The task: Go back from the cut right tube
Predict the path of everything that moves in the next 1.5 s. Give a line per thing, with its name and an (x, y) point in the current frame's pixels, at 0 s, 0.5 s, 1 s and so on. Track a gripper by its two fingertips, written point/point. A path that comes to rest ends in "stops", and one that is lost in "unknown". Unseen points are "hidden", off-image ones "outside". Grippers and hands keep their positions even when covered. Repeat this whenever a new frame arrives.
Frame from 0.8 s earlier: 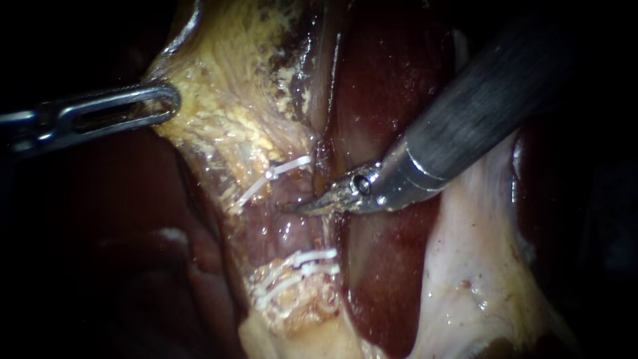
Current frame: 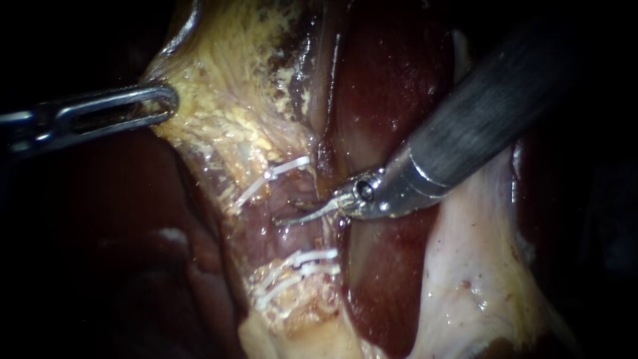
yellowish gallbladder: (240, 90) (239, 89) (239, 89) (253, 91)
left gripper: (178, 95)/(176, 104) (178, 93)/(176, 103) (176, 93)/(175, 103) (196, 100)/(193, 109)
right gripper: (292, 202)/(276, 223) (303, 218)/(298, 257) (366, 176)/(374, 223) (383, 166)/(393, 219)

